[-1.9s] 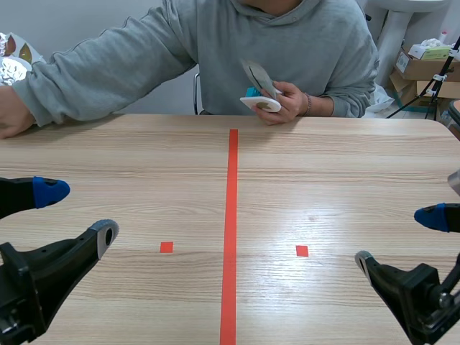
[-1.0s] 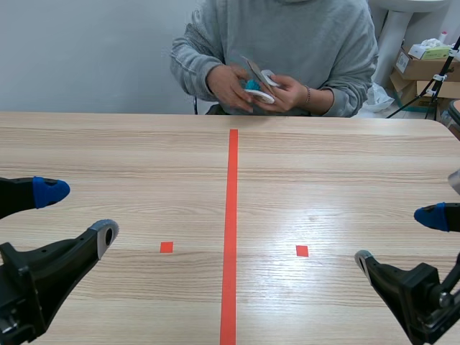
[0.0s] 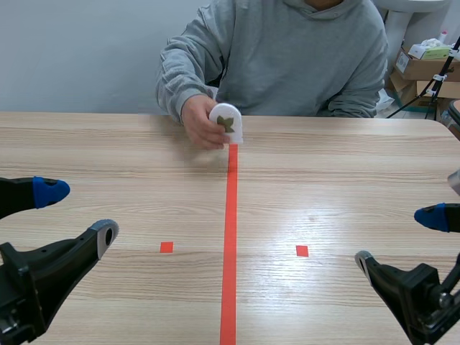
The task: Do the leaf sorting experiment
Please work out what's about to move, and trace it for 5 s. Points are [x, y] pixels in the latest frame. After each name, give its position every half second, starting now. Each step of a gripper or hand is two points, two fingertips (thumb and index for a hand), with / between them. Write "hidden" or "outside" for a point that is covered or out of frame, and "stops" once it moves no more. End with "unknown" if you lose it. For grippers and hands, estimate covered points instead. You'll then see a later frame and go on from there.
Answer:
white stand with lobed leaf and teal brick: [226, 124] [229, 161] [231, 199] [231, 213] stops
hand on the left: [218, 108]/[225, 130] [220, 139]/[207, 164] [222, 170]/[188, 198] [211, 103]/[186, 81] outside outside outside outside outside outside outside
robot's left gripper: [68, 192]/[109, 220] [68, 192]/[109, 220] [68, 192]/[109, 220] [68, 192]/[109, 220] [68, 192]/[109, 220] [68, 192]/[109, 220] [73, 183]/[113, 211] [136, 196]/[163, 221] [200, 194]/[222, 220] [225, 197]/[245, 224] [224, 201]/[241, 225]

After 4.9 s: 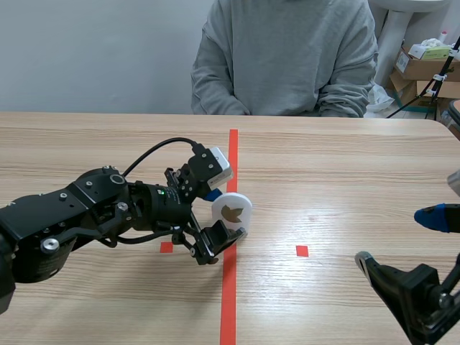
white stand with lobed leaf and teal brick: [231, 213] [235, 207] [239, 200] [153, 172] [73, 152] [60, 167] [59, 171] [61, 172] stops
robot's left gripper: [223, 198]/[242, 227] [232, 210]/[234, 213] [244, 205]/[245, 206] [145, 157]/[145, 157] [73, 150]/[73, 150] [55, 161]/[56, 161] [56, 168]/[56, 168] [35, 168]/[76, 169] [4, 183]/[51, 194] [75, 168]/[125, 216] [61, 187]/[113, 238]
robot's right gripper: [356, 251]/[415, 215] [356, 251]/[415, 215] [356, 252]/[415, 215] [356, 252]/[415, 215] [356, 252]/[415, 215] [356, 252]/[415, 215] [355, 252]/[414, 216] [355, 252]/[414, 216] [357, 259]/[416, 223] [357, 260]/[415, 223] [348, 263]/[402, 221]

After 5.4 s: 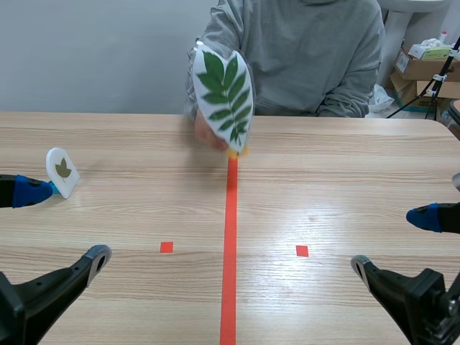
laminated green compound leaf card: [224, 98] [228, 127] [231, 156] [231, 162] stops
robot's left gripper: [51, 194]/[103, 243] [50, 200]/[101, 248] [50, 201]/[101, 249] [50, 203]/[101, 251] [50, 203]/[101, 251] [50, 203]/[101, 251] [50, 204]/[101, 253] [46, 208]/[102, 248] [43, 221]/[102, 253] stops
robot's right gripper: [351, 255]/[405, 215] [347, 258]/[400, 217] [347, 258]/[400, 217] [348, 260]/[400, 218] [348, 259]/[401, 218] [349, 259]/[402, 217] [351, 243]/[404, 205] [325, 176]/[362, 133] [235, 172]/[262, 134] [216, 176]/[234, 151] [228, 166]/[229, 166]

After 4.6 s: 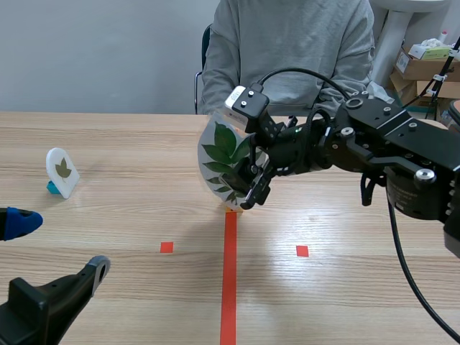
laminated green compound leaf card: [231, 162] [231, 161] [293, 119] [433, 113] [414, 124] [395, 135] stops
white stand with round leaf and yellow brick: hidden hidden hidden hidden hidden hidden hidden hidden [245, 80] [237, 143] [231, 191]
hand on the left: outside outside outside outside outside outside outside outside [242, 70]/[248, 73] [237, 128]/[242, 135] [216, 181]/[195, 193]
robot's left gripper: [43, 223]/[102, 256] [43, 223]/[102, 256] [43, 223]/[102, 256] [43, 223]/[102, 256] [43, 223]/[102, 256] [43, 224]/[102, 256] [43, 223]/[102, 256] [43, 223]/[102, 256] [43, 220]/[102, 252] [61, 214]/[117, 253] [61, 213]/[117, 251]
robot's right gripper: [219, 175]/[234, 154] [228, 166]/[229, 166] [285, 128]/[285, 127] [434, 113]/[435, 113] [427, 133]/[428, 133] [396, 134]/[397, 134] [373, 149]/[423, 142] [406, 166]/outside [413, 222]/outside [392, 248]/[447, 202] [352, 283]/[401, 233]

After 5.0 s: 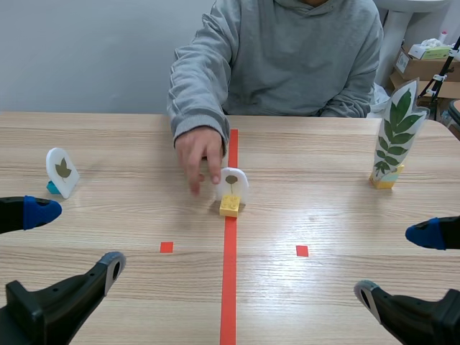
white stand with round leaf and yellow brick: [231, 191] [231, 191] [231, 191] [231, 191] [231, 191] [231, 191] [231, 191] [232, 191] [232, 192] [191, 195] [121, 198]
hand on the left: [216, 181]/[195, 193] [135, 100]/[122, 90] outside outside outside outside outside outside outside outside outside
robot's left gripper: [61, 213]/[117, 251] [61, 213]/[117, 252] [61, 213]/[117, 252] [61, 214]/[117, 253] [74, 197]/[123, 234] [161, 193]/[188, 223] [204, 171]/[230, 199] [231, 166]/[252, 189] [238, 176]/[240, 178] [249, 193]/[249, 193] [157, 186]/[158, 186]
robot's right gripper: [352, 283]/[401, 233] [350, 278]/[400, 230] [348, 273]/[397, 227] [348, 274]/[398, 227] [351, 280]/[401, 231] [351, 280]/[401, 231] [351, 280]/[401, 231] [351, 280]/[401, 231] [351, 280]/[401, 231] [351, 280]/[401, 231] [352, 268]/[402, 219]

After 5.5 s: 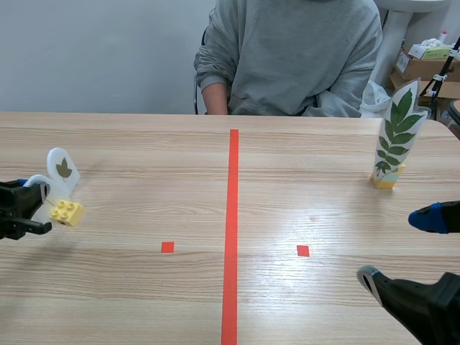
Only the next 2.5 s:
robot's left gripper: [42, 185]/[43, 185] [37, 184]/[38, 184] [32, 185]/[38, 186] [14, 180]/[58, 183] [11, 212]/[59, 233] [42, 238]/[84, 277]

